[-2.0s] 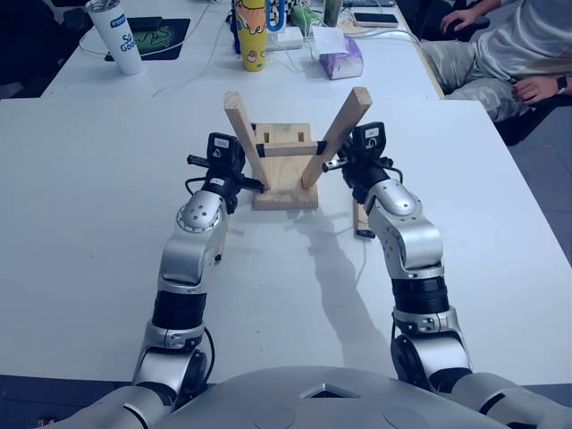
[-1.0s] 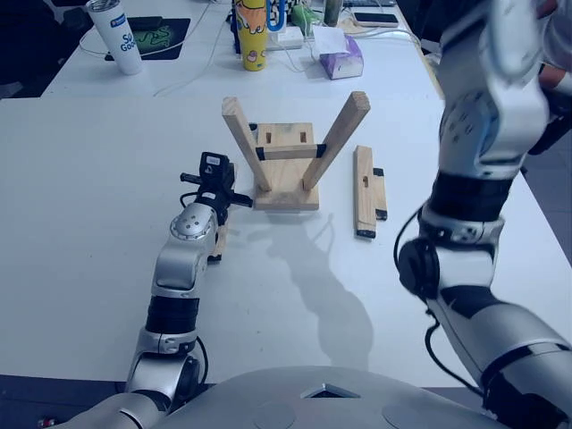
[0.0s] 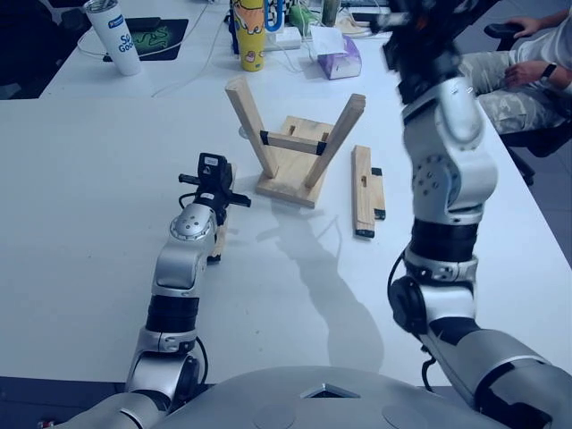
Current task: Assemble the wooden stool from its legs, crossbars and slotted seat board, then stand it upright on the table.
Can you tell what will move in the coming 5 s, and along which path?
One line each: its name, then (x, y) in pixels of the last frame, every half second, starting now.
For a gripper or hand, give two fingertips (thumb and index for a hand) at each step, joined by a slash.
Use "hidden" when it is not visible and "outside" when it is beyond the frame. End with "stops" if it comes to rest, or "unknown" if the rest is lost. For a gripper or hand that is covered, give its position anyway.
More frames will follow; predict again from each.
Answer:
wooden stool seat with attached leg frame: (290, 147) (288, 147) (269, 163) (266, 163) (267, 163) (273, 162) (282, 162) (287, 162) (287, 162) (286, 164) (285, 169)
slotted wooden leg: (222, 210) (221, 211) (218, 211) (216, 211) (216, 211) (216, 211) (216, 212) (213, 215) stops
slotted wooden leg: (364, 191) (364, 191) (364, 191) (364, 191) (364, 191) (368, 192) (377, 195) (382, 197) stops
wooden crossbar with black ends: (379, 194) (379, 194) hidden (379, 194) (379, 194) (383, 196) (394, 200) (398, 201) stops
left gripper: (220, 173)/(231, 174) (215, 170)/(226, 171) (171, 158)/(181, 159) (214, 184)/(224, 187) (242, 204)/(252, 210) (246, 199)/(255, 204) (242, 188)/(251, 192) (234, 192)/(243, 196) (235, 196)/(244, 199) (227, 191)/(237, 194) (206, 182)/(216, 184)
right gripper: (390, 1)/(402, 0) (331, 122)/(336, 118) (273, 124)/(279, 122) (327, 145)/(332, 141) (325, 188)/(329, 184) (315, 189)/(319, 185) (294, 183)/(299, 179) (322, 168)/(326, 164) (333, 177)/(338, 172) (340, 162)/(346, 158) (371, 145)/(378, 140)

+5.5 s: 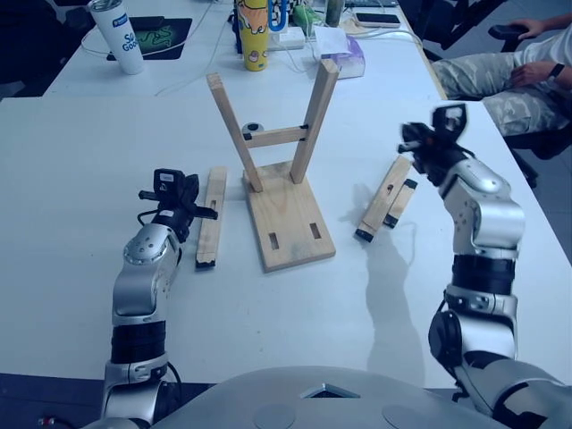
wooden crossbar with black ends: (400, 203) (402, 199) (404, 195) (407, 190) (416, 186) (421, 184) (432, 127) (450, 32) (343, 72) (283, 108) (277, 122)
left gripper: (185, 174)/(196, 175) (189, 176)/(200, 177) (193, 177)/(205, 178) (191, 178)/(203, 179) (191, 176)/(203, 177) (194, 175)/(206, 176) (189, 158)/(199, 158) (178, 129)/(187, 129) (230, 114)/(242, 110) (254, 103)/(266, 96) (249, 102)/(262, 95)
right gripper: (401, 128)/(411, 123) (397, 158)/(408, 154) (394, 188)/(404, 185) (392, 212)/(404, 209) (407, 206)/(420, 204) (414, 199)/(428, 197) (423, 138)/(443, 135) (438, 42)/(466, 37) (341, 89)/(359, 72) (287, 129)/(297, 106) (281, 141)/(290, 118)
hand on the left: (518, 38)/(508, 25) (517, 37)/(506, 25) (515, 36)/(504, 24) (514, 36)/(504, 24) (514, 36)/(503, 24) (514, 36)/(503, 24) outside outside (500, 36)/(493, 21) stops

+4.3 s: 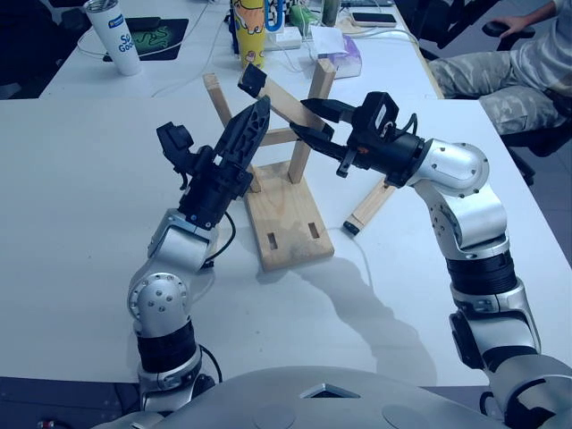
wooden crossbar with black ends: (286, 103) (280, 117) (267, 133) (227, 158) (188, 183) (183, 188) (186, 188) (187, 188) (184, 185) stops
left gripper: (256, 104)/(268, 97) (251, 103)/(264, 96) (240, 107)/(253, 101) (205, 135)/(215, 130) (169, 163)/(178, 159) (164, 169)/(174, 166) (168, 169)/(177, 167) (171, 172)/(181, 170) (174, 180)/(186, 179) (176, 187)/(190, 187) (158, 144)/(172, 142)
right gripper: (290, 124)/(300, 101) (283, 136)/(293, 113) (287, 146)/(296, 124) (330, 145)/(340, 134) (374, 145)/(384, 144) (381, 147)/(392, 148) (380, 151)/(391, 152) stops
hand on the right: outside outside outside outside outside outside outside outside outside (555, 81)/(549, 86) (535, 77)/(529, 81)

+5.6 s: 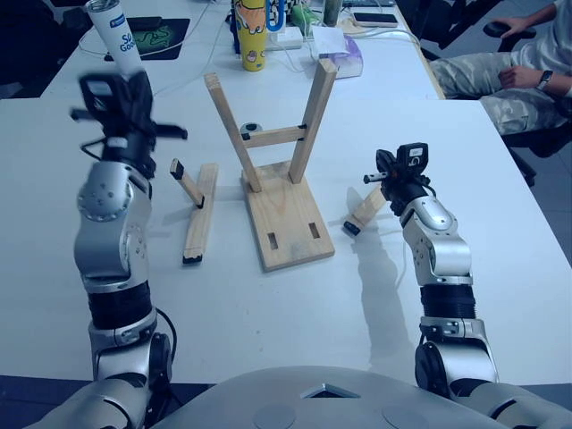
slotted wooden leg: (201, 213) (201, 213) (201, 213) (201, 213) (201, 211) (205, 204) (142, 112) (177, 22) (288, 49) (311, 63) (332, 76)
wooden crossbar with black ends: (187, 183) (192, 184) (188, 184) (191, 183) (188, 183) (193, 178) (115, 89) hidden (237, 2) (241, 9) (248, 20)
left gripper: (130, 77)/(144, 72) (132, 99)/(144, 93) (96, 130)/(108, 126) (170, 197)/(190, 199) (185, 218)/(214, 220) (189, 217)/(214, 218) (128, 141)/(161, 139) (156, 19)/(198, 9) (258, 72)/(298, 74) (282, 91)/(316, 94) (298, 107)/(329, 112)
right gripper: (377, 151)/(388, 152) (377, 150)/(388, 151) (379, 152)/(389, 152) (381, 159)/(392, 159) (381, 160)/(392, 161) (379, 157)/(390, 158) (380, 94)/(393, 95) (335, 0)/(353, 0) (362, 0)/(393, 0) (368, 0)/(407, 0) (366, 0)/(398, 0)

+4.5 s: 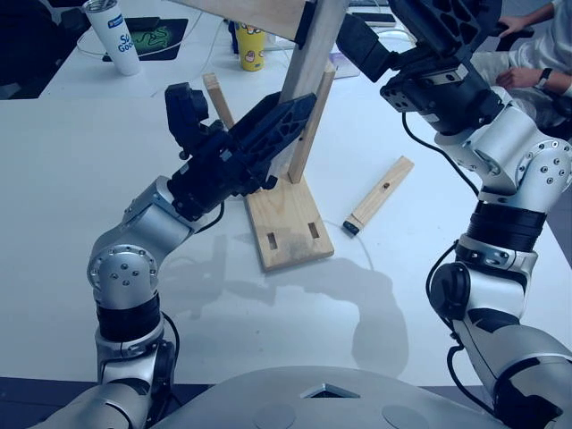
wooden stool seat with attached leg frame: (282, 174) (282, 174) (282, 174) (282, 174) (282, 174) (282, 174) (282, 174) (282, 174) (282, 174) (276, 172) (268, 170)
slotted wooden leg: (311, 63) (332, 76) (331, 82) (328, 88) (327, 89) (336, 108) (331, 153) (330, 155) (329, 158) (324, 159) (317, 159)
wooden crossbar with black ends: (241, 9) (248, 20) (246, 27) (249, 31) (254, 38) (263, 120) (272, 167) (273, 168) (275, 169) (270, 169) (262, 169)
left gripper: (282, 91)/(316, 94) (298, 107)/(329, 112) (300, 114)/(332, 119) (294, 109)/(317, 117) (280, 105)/(299, 116) (246, 133)/(269, 140) (257, 194)/(278, 206) (263, 208)/(282, 228) (270, 222)/(287, 251) (264, 228)/(277, 260) (250, 228)/(258, 261)
right gripper: (368, 0)/(407, 0) (366, 0)/(398, 0) (359, 0)/(380, 0) (354, 7)/(371, 4) (346, 16)/(362, 11) (320, 109)/(340, 85) (315, 161)/(319, 137) (315, 163)/(319, 140) (315, 164)/(319, 143) (310, 165)/(315, 144) (302, 166)/(308, 144)

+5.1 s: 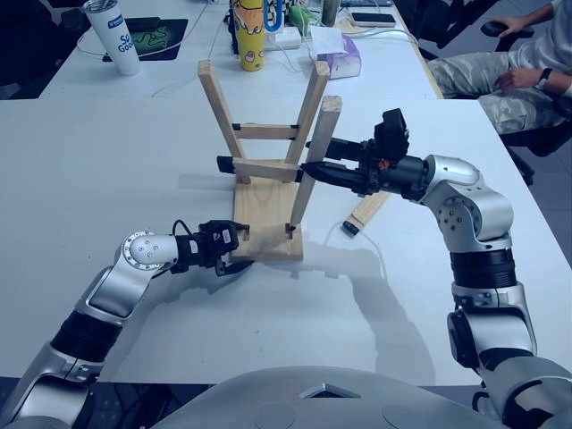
wooden stool seat with attached leg frame: (266, 170) (266, 170) (266, 166) (266, 163) (266, 160) (271, 159) (274, 158) (274, 158) (275, 158) stops
slotted wooden leg: (316, 159) (307, 180) (318, 179) (330, 178) (338, 177) (329, 179) (327, 179) (334, 180) (335, 179) (340, 177) (343, 173)
wooden crossbar with black ends: (260, 169) (251, 188) (263, 185) (274, 183) (282, 182) (276, 192) (274, 193) (282, 194) (282, 194) (287, 192) (290, 190)
left gripper: (248, 228)/(254, 261) (244, 229)/(250, 263) (244, 228)/(250, 262) (243, 228)/(250, 262) (243, 228)/(251, 262) (245, 227)/(254, 261) (246, 227)/(255, 260) (249, 232)/(259, 264) (251, 235)/(262, 267) (255, 234)/(268, 265) (258, 232)/(271, 263)
right gripper: (300, 166)/(307, 144) (292, 187)/(297, 164) (306, 187)/(308, 164) (320, 188)/(320, 164) (330, 189)/(327, 164) (321, 193)/(317, 169) (318, 196)/(317, 170) (334, 203)/(344, 169) (369, 187)/(386, 169) (383, 186)/(402, 189) (372, 193)/(390, 197)
hand on the left: (499, 36)/(492, 21) (499, 36)/(492, 21) (504, 36)/(495, 22) (508, 37)/(498, 22) stops

